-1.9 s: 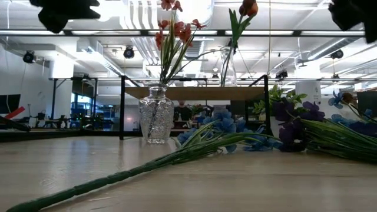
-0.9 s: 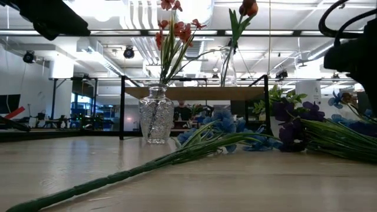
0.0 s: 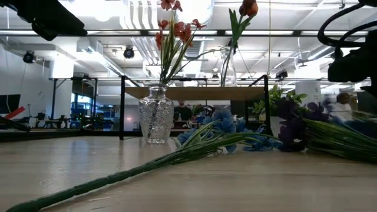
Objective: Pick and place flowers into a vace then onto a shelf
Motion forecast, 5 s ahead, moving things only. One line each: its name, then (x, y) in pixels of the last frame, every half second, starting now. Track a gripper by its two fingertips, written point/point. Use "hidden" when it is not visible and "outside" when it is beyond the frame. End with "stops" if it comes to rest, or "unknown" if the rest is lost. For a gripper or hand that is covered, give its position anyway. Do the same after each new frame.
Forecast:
small blue flower bunch: (361, 127) (349, 106) (339, 71) hidden hidden hidden (170, 3) (159, 10) (152, 17) (151, 24) (150, 29)
robot's left gripper: (85, 30)/(82, 24) (86, 30)/(83, 24) (89, 28)/(88, 23) (92, 26)/(92, 21) (94, 23)/(96, 18) (97, 26)/(98, 21) (96, 27)/(97, 23) (93, 30)/(94, 26) stops
robot's right gripper: outside outside outside (310, 1)/(310, 1) outside outside outside outside outside (151, 2)/(151, 2) (153, 9)/(153, 9)

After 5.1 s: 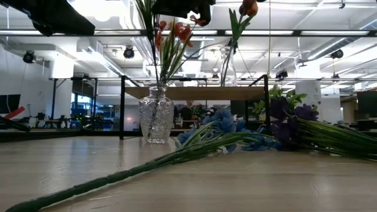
small blue flower bunch: (150, 29) (144, 34) (147, 35) (147, 28) (145, 28) (145, 30) (143, 30) (140, 28) (141, 30) (143, 34) (145, 42)
robot's right gripper: (154, 12)/(154, 12) (155, 19)/(155, 19) (157, 17)/(157, 18) (155, 9)/(155, 9) (153, 3)/(153, 3) (154, 7)/(154, 7) (154, 4)/(154, 4) (149, 4)/(149, 4) (151, 2)/(151, 2) (153, 12)/(153, 12) (156, 28)/(156, 28)

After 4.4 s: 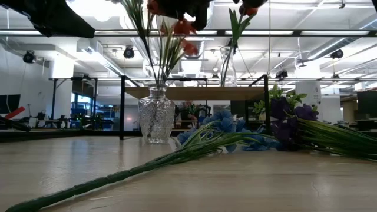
small blue flower bunch: (143, 33) (144, 40) (145, 47) (145, 53) stops
robot's right gripper: (152, 10)/(152, 10) (155, 23)/(155, 23) (159, 43)/(159, 43) (158, 44)/(159, 44) (153, 22)/(162, 26) (180, 19)/(192, 29) (236, 11)/(246, 27) (292, 29)/(305, 48) (316, 81)/(339, 88) (315, 124)/(341, 123) (319, 147)/(345, 147)

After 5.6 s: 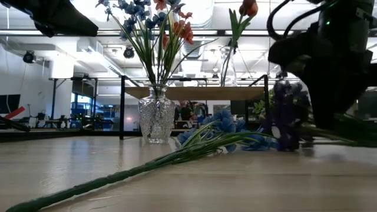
purple flower bunch: (320, 122) (315, 85) (306, 42) (280, 11) hidden (154, 3) (145, 13) (146, 19) (148, 23) (152, 29) (155, 35)
robot's right gripper: (320, 127)/(324, 128) (310, 83)/(310, 83) (290, 36)/(290, 36) outside outside outside outside outside outside outside (151, 3)/(151, 3)

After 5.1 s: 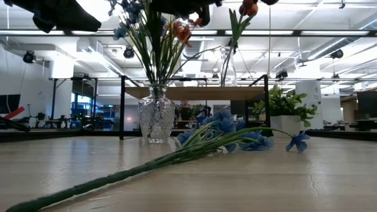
purple flower bunch: (156, 37) (158, 45) (159, 48) (158, 49) (159, 50) stops
robot's left gripper: (96, 26)/(99, 23) (96, 27)/(99, 24) (96, 26)/(99, 23) (97, 26)/(99, 23) (96, 26)/(99, 23) (96, 27)/(99, 24) (97, 29)/(100, 25) (102, 51)/(103, 39) (131, 80)/(138, 67) (172, 105)/(183, 97) (156, 98)/(166, 92)
robot's right gripper: (152, 7)/(152, 7) (159, 27)/(159, 27) (157, 21)/(159, 23) (149, 22)/(160, 30) (156, 18)/(169, 29) (166, 9)/(179, 21) (196, 5)/(206, 17) (250, 21)/(253, 34) (285, 31)/(285, 47) (292, 35)/(289, 49) (298, 21)/(292, 35)

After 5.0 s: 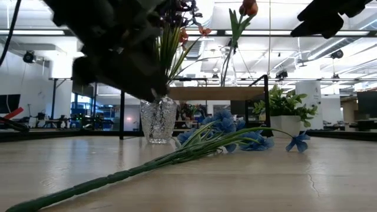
blue flower bunch with thick green stem: (188, 150) (188, 150) (188, 150) (188, 150) (188, 150) (192, 150) (211, 152) (227, 153) stops
robot's left gripper: (156, 98)/(166, 92) (137, 43)/(144, 35) (155, 55)/(158, 52) (191, 104)/(194, 104) (210, 109)/(224, 106) (202, 124)/(218, 123) (212, 148)/(230, 142) (257, 115)/(276, 102) (210, 115)/(227, 106) (209, 121)/(226, 113) (213, 138)/(231, 132)
robot's right gripper: (298, 21)/(292, 35) (301, 32)/(295, 44) (302, 33)/(295, 45) (303, 44)/(298, 54) (305, 47)/(299, 57) stops

